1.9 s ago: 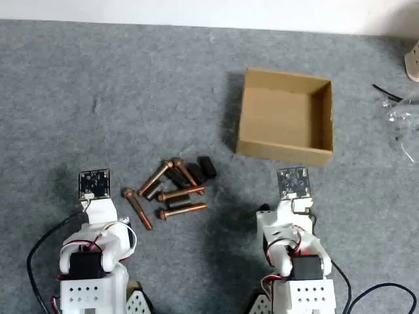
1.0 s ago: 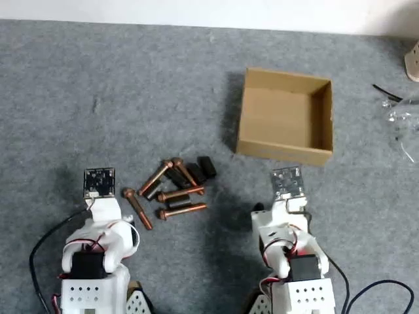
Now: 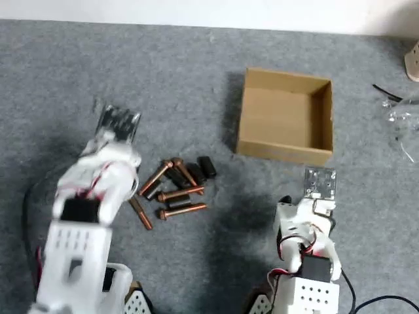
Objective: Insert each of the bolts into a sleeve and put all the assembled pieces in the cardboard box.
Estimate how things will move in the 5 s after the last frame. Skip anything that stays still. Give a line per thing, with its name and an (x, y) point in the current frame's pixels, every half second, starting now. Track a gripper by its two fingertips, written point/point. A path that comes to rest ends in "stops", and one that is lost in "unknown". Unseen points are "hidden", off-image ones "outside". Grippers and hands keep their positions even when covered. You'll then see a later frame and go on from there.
left gripper: (119, 135)/(124, 137) (118, 145)/(124, 147) (118, 154)/(124, 156) (112, 154)/(119, 154) (106, 153)/(113, 153) stops
right gripper: (285, 197)/(289, 196) (263, 193)/(269, 191) (241, 190)/(248, 186) (218, 180)/(228, 174) (195, 170)/(207, 161) (188, 166)/(203, 157) (192, 167)/(208, 159) (195, 168)/(212, 161) (198, 169)/(214, 164) (200, 169)/(215, 166) (204, 167)/(217, 164)

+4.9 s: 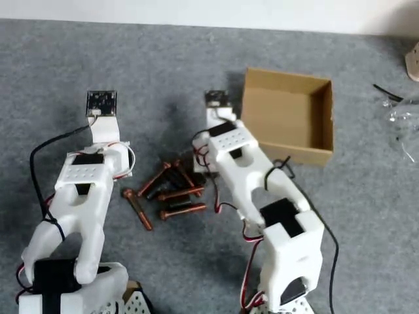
left gripper: (104, 152)/(111, 152) (104, 152)/(111, 152) (104, 152)/(111, 152) (111, 156)/(119, 155) (118, 160)/(126, 159) (118, 173)/(131, 169) (117, 187)/(141, 179) (118, 195)/(146, 183) (117, 200)/(137, 189) (122, 204)/(142, 194) (126, 207)/(145, 198)
right gripper: (204, 168)/(217, 166) (202, 163)/(215, 160) (208, 163)/(221, 160) (216, 165)/(229, 162) (225, 167)/(238, 164) (230, 166)/(243, 163) stops

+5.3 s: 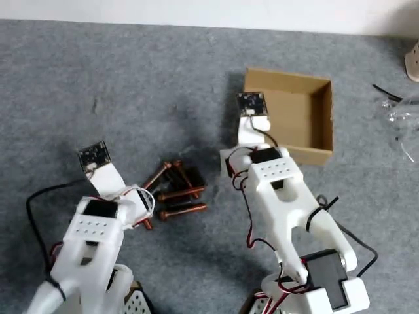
black sleeve: hidden hidden hidden hidden hidden (236, 151) (236, 150) (227, 156) (212, 162) (206, 169) (201, 177)
copper bolt: (137, 208) (137, 208) (137, 208) (135, 208) (132, 196) (129, 185) (127, 169) (139, 147) (159, 128) (170, 136) (180, 144)
left gripper: (126, 209)/(145, 200) (128, 208)/(143, 200) (127, 206)/(138, 199) (126, 204)/(136, 197) (123, 191)/(133, 185) (120, 178)/(129, 173) (118, 161)/(128, 156) (128, 141)/(139, 136) (145, 124)/(159, 118) (156, 130)/(170, 125) (167, 136)/(181, 131)
right gripper: (232, 164)/(245, 162) (232, 164)/(245, 162) (232, 164)/(245, 162) (232, 163)/(245, 161) (231, 159)/(244, 156) (230, 155)/(243, 152) (228, 151)/(242, 148) (219, 156)/(233, 152) (204, 163)/(218, 157) (198, 170)/(212, 163) (192, 177)/(206, 168)

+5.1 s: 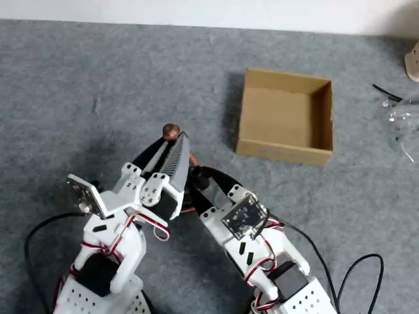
black sleeve: (200, 178) (200, 178) (200, 178) (200, 178) (209, 173) (220, 168) (232, 163) (248, 159) (259, 139) (262, 106) hidden
copper bolt: (182, 145) (190, 155) (194, 166) (197, 174) (207, 171) (219, 167) (231, 162) (248, 157) (259, 137) (262, 105) hidden
left gripper: (169, 137)/(183, 133) (178, 147)/(192, 143) (182, 158)/(197, 154) (184, 164)/(212, 168) (165, 161)/(191, 167) (142, 156)/(160, 164) (121, 152)/(133, 159) (111, 148)/(118, 151) (105, 145)/(109, 147) stops
right gripper: (191, 178)/(204, 169) (191, 178)/(204, 169) (191, 178)/(205, 169) (192, 179)/(206, 169) (200, 174)/(214, 165) (211, 168)/(226, 159) (223, 162)/(238, 155) (239, 158)/(254, 152) (251, 140)/(266, 136) (256, 110)/(271, 108) (264, 118)/(278, 118)

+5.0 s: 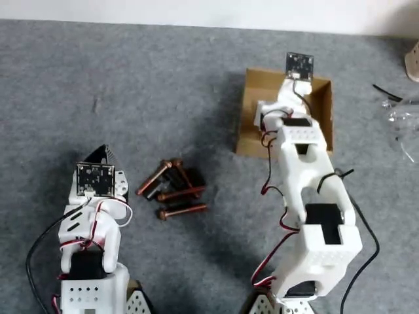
copper bolt: (181, 193) (181, 193) (181, 193) (181, 193) (181, 193) (181, 193) hidden (179, 191) (198, 187) (245, 192) hidden
copper bolt: (155, 178) (155, 178) (155, 178) (155, 178) (154, 177) (151, 175) (146, 172) stops
black sleeve: (153, 190) (153, 190) (153, 190) (153, 190) (153, 189) (150, 187) (147, 185) stops
black sleeve: (178, 201) (178, 201) (178, 201) (178, 201) (178, 201) hidden hidden hidden (177, 191) stops
black sleeve: (175, 179) (175, 179) hidden hidden hidden hidden hidden hidden hidden (167, 169) (167, 169)
left gripper: (105, 145)/(109, 147) (105, 145)/(109, 147) (100, 146)/(104, 147) (95, 146)/(99, 147) stops
right gripper: (264, 118)/(278, 118) (251, 121)/(274, 118) (221, 151)/(240, 143) (190, 180)/(206, 167) (170, 198)/(183, 182) (167, 197)/(178, 183) (168, 195)/(176, 185) (173, 194)/(180, 185) (192, 190)/(200, 182) (240, 193)/(249, 188) (255, 203)/(264, 198)

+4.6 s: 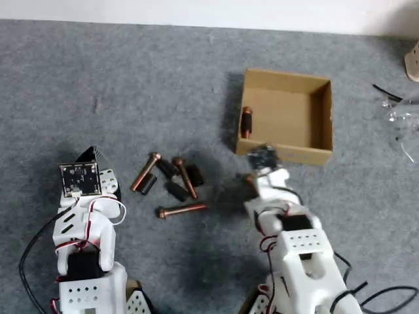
copper bolt: (259, 196) hidden hidden hidden (264, 207) stops
left gripper: (92, 147)/(97, 147) (96, 147)/(100, 147) (96, 147)/(100, 147) (100, 146)/(104, 147) (103, 146)/(108, 147) (134, 154)/(139, 157) (144, 168)/(151, 172) (142, 175)/(153, 181) (141, 179)/(154, 185) stops
right gripper: (253, 196)/(262, 192) (255, 205)/(264, 200) (249, 200)/(258, 195) (253, 202)/(263, 198) (258, 205)/(268, 200) stops

